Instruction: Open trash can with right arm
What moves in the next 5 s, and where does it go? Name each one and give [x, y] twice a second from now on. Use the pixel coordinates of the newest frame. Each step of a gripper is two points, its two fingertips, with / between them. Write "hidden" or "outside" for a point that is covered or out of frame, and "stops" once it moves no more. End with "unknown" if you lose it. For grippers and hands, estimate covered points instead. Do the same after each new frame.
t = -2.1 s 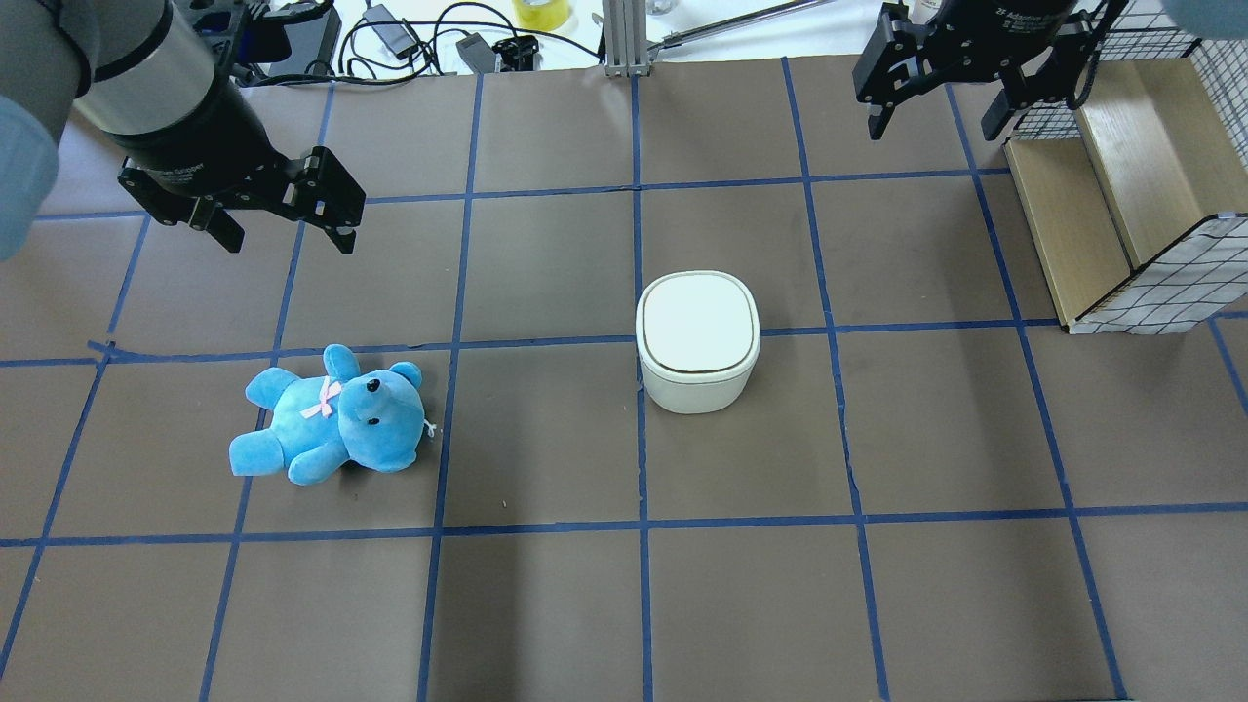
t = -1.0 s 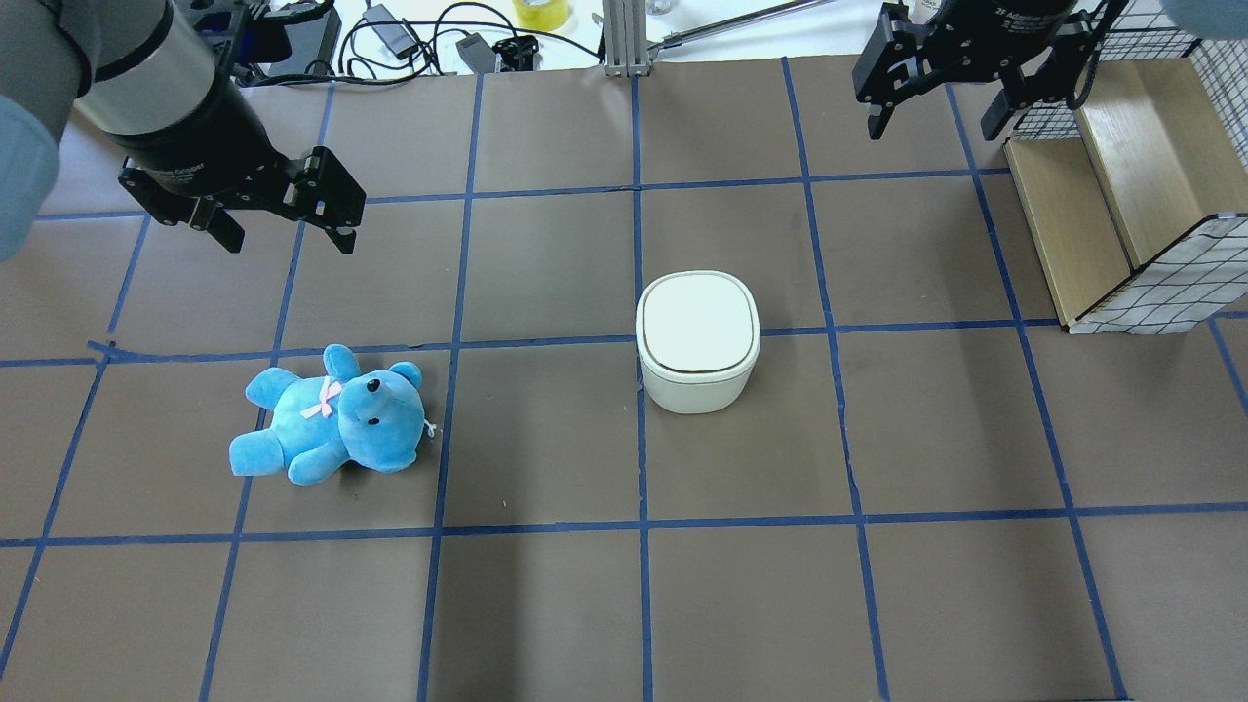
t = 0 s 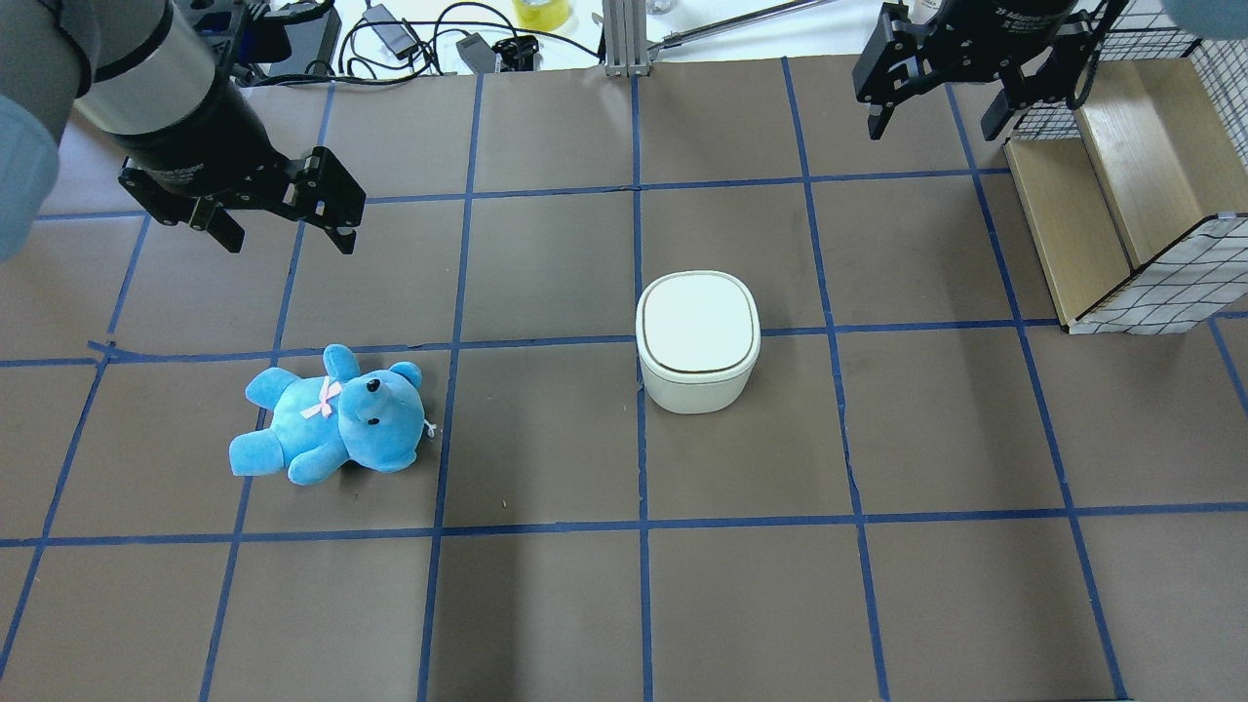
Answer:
robot's right gripper: [876, 129]/[981, 131] [780, 145]/[873, 158] [710, 222]/[720, 223] [685, 252]/[686, 252] [719, 286]/[720, 286] [724, 299]/[724, 299] [727, 321]/[727, 321] [728, 311]/[728, 311] [737, 292]/[738, 292] [799, 216]/[817, 216] [854, 173]/[938, 157]

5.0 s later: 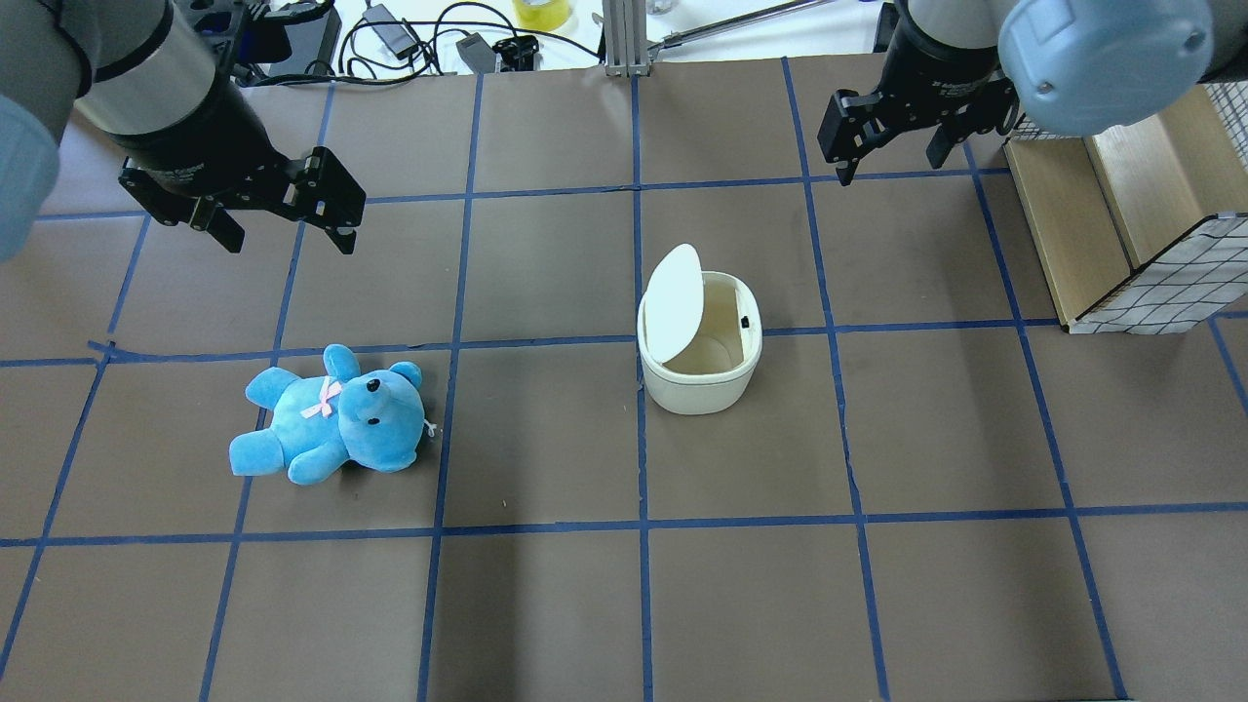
robot's right gripper: [854, 173]/[937, 158] [861, 165]/[952, 147] [856, 164]/[954, 158] [869, 163]/[970, 158] [885, 145]/[990, 136] [882, 141]/[989, 139] [881, 143]/[988, 141] [881, 163]/[986, 161] [865, 191]/[969, 190] stops

